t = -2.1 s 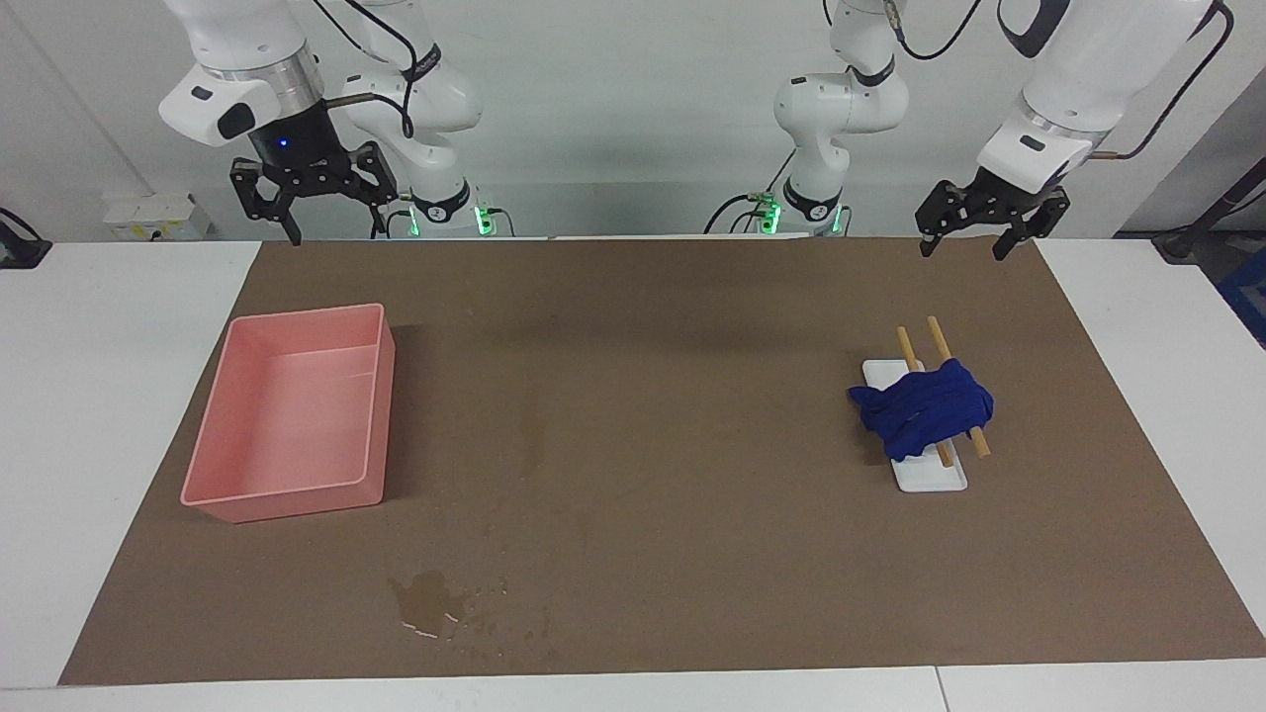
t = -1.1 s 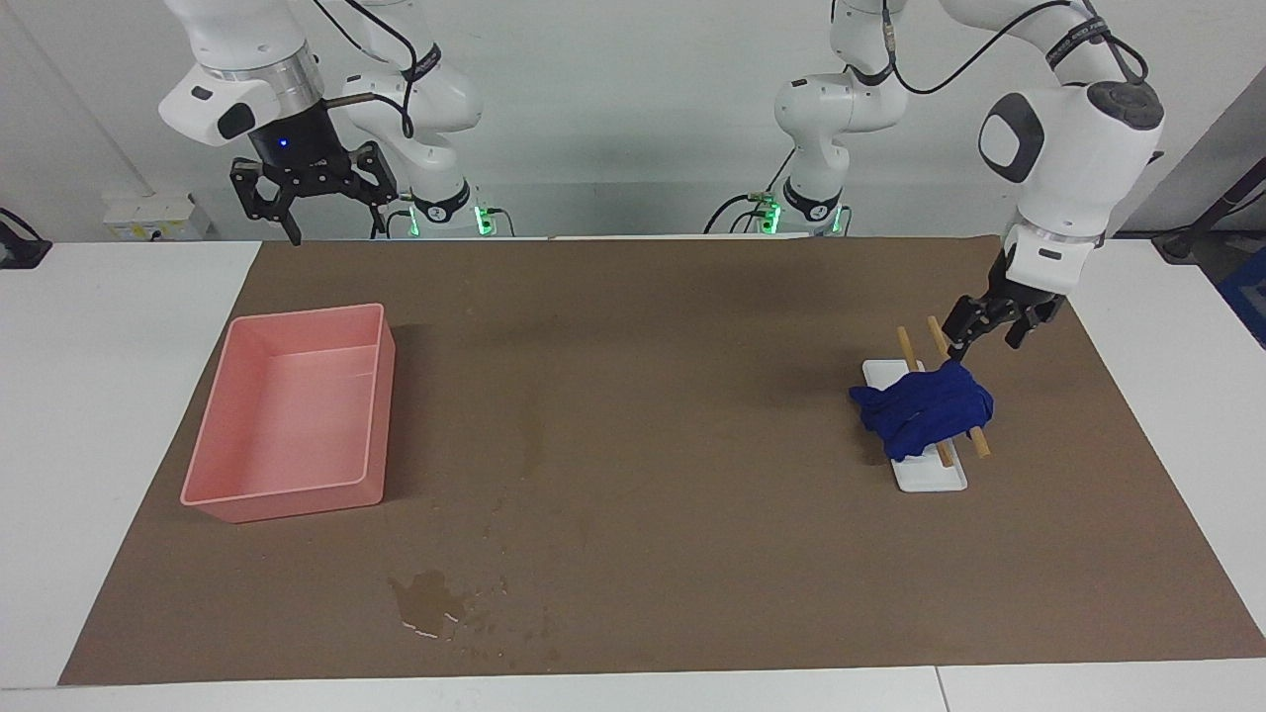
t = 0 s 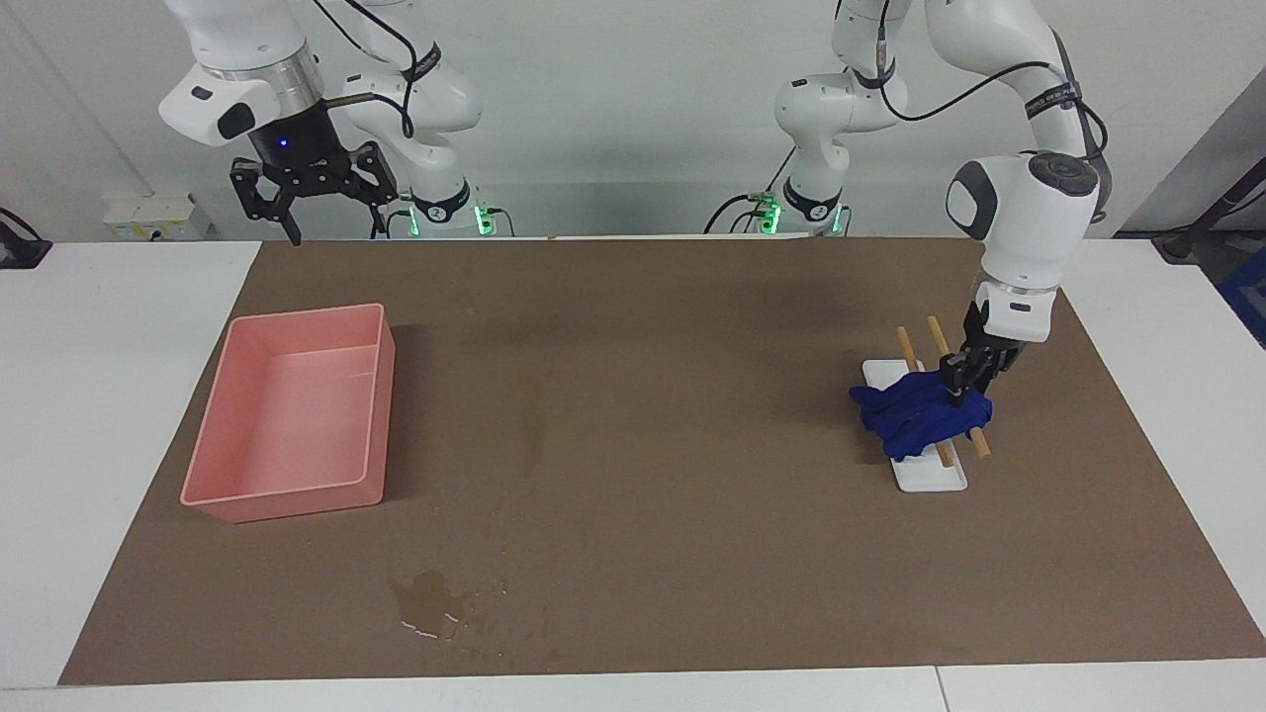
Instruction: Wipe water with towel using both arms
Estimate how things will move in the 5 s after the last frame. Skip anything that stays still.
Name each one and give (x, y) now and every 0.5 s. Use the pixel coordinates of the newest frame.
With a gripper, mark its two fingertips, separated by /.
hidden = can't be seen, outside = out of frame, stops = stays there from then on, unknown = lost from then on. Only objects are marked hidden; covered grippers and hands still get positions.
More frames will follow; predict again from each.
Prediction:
blue towel: (924, 411) (926, 407) (936, 407) (892, 383) (796, 349) (714, 327) (662, 315) (634, 302) (625, 301) (623, 304) (597, 320)
robot's left gripper: (958, 404)/(979, 394) (971, 400)/(976, 398) (980, 397)/(983, 394) (948, 364)/(947, 360) (793, 313)/(791, 308) (702, 290)/(700, 286) (688, 287)/(685, 283) (657, 273)/(654, 269) (638, 264)/(636, 260) stops
robot's right gripper: (298, 238)/(377, 228) (298, 238)/(377, 228) (298, 238)/(377, 228) (298, 238)/(377, 228) (293, 232)/(371, 222) (361, 238)/(427, 231) (530, 248)/(552, 267) (615, 274)/(622, 307) (637, 287)/(646, 310) (640, 298)/(645, 305) (613, 305)/(620, 309)

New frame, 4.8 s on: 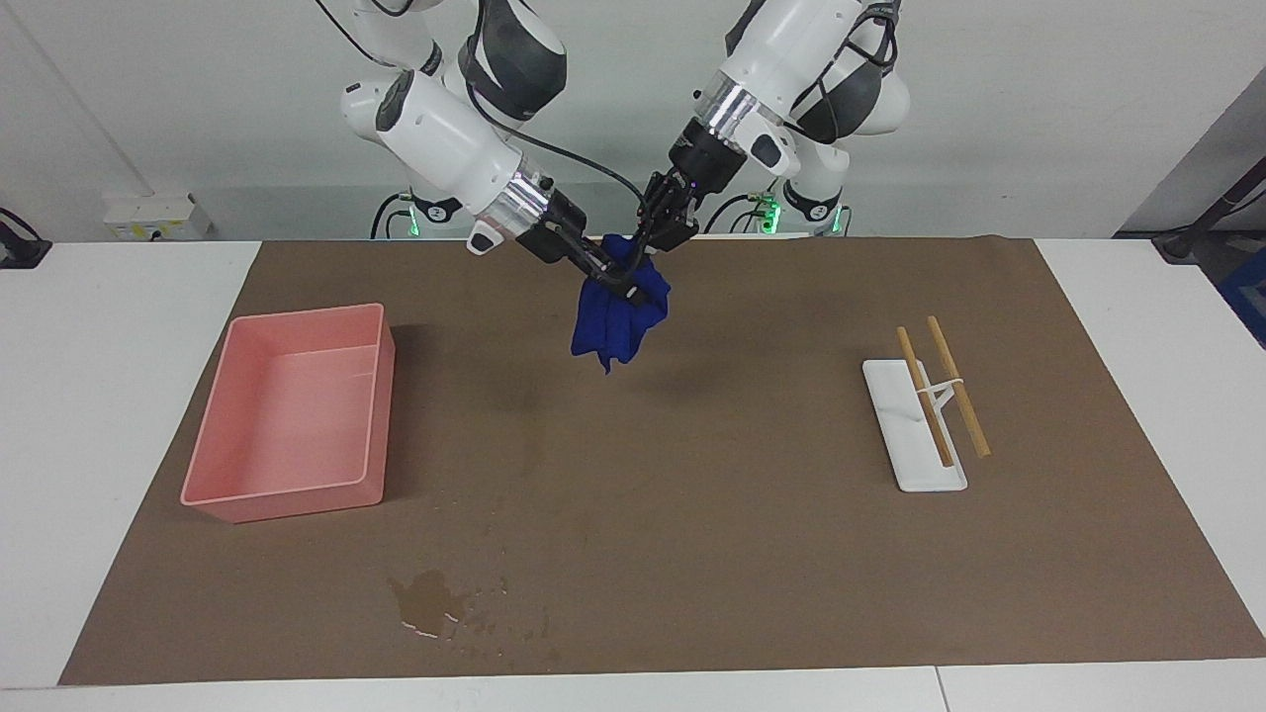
blue towel: (619, 307) (569, 337) (540, 371) (540, 418) (531, 470) (482, 510) (463, 504) (491, 485) (527, 455) (562, 414) (558, 379)
robot's left gripper: (633, 265)/(631, 259) (678, 287)/(669, 260) (828, 331)/(842, 309) (883, 304)/(942, 295) (891, 283)/(958, 280) (907, 273)/(975, 272) stops
robot's right gripper: (634, 299)/(640, 304) (578, 323)/(589, 324) (543, 353)/(553, 352) (540, 414)/(550, 412) (532, 474)/(540, 473) (477, 512)/(485, 510) (451, 493)/(460, 490) (476, 480)/(484, 477) (559, 429)/(565, 429) (585, 393)/(590, 394) (568, 350)/(573, 351)

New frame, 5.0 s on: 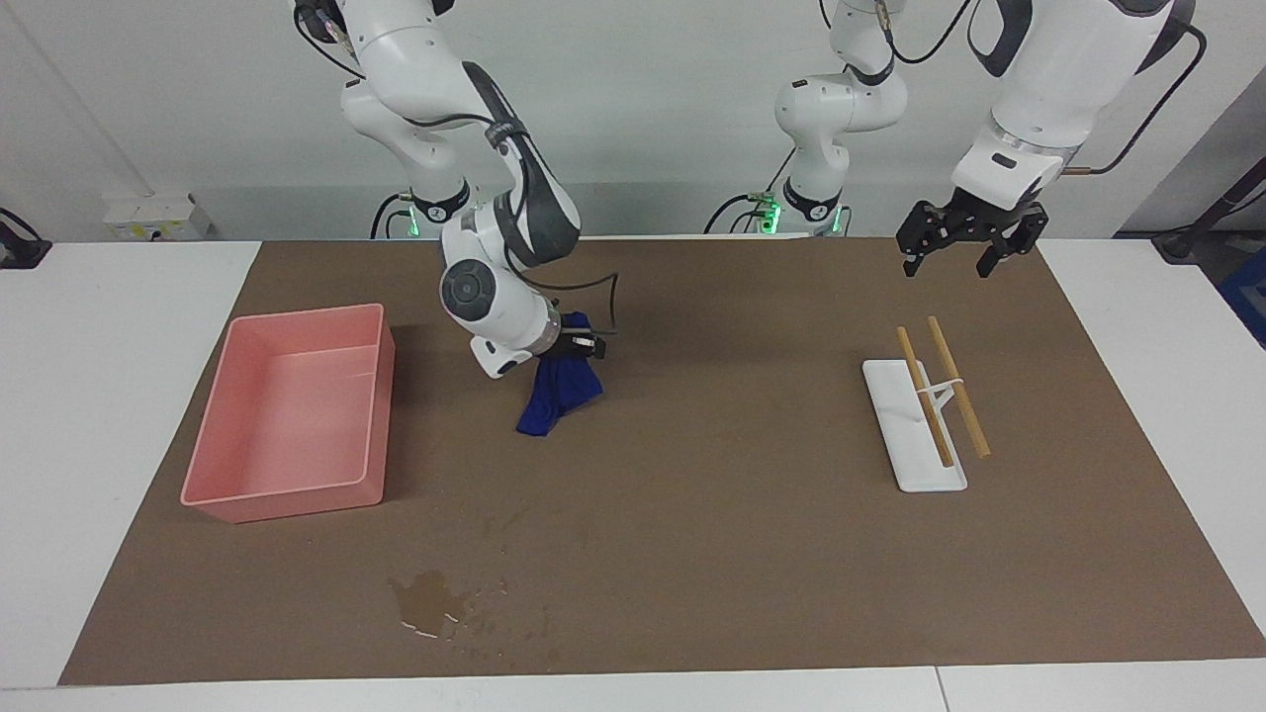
blue towel: (562, 380) (437, 342) (321, 369) (308, 400) (324, 435) stops
robot's right gripper: (570, 352)/(576, 353) (446, 304)/(453, 304) (299, 355)/(307, 353) (257, 375)/(298, 363) (191, 291)/(276, 273) (266, 241)/(350, 231) (284, 232)/(367, 225) (289, 233)/(372, 225) (306, 232)/(387, 221) stops

